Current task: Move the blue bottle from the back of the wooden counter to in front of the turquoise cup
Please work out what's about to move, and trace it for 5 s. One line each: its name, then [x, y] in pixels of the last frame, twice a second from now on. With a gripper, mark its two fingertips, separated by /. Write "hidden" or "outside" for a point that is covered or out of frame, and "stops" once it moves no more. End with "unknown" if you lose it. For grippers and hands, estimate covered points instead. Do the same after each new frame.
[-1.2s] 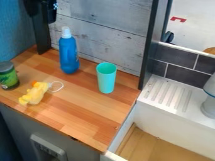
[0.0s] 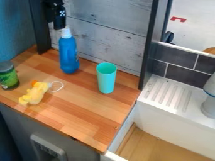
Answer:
blue bottle with white cap: [69, 52] [69, 52] [69, 52] [70, 47] [71, 35] [79, 56] [87, 76] [95, 96] [96, 100] stops
black robot gripper: [59, 29]/[58, 20] [63, 34]/[64, 26] [67, 36]/[68, 30] [68, 31]/[69, 26] [66, 16]/[68, 12] [75, 38]/[77, 33] [84, 60]/[86, 53] [93, 81]/[95, 74] [79, 71]/[80, 63] [59, 52]/[60, 43] [47, 41]/[48, 32]

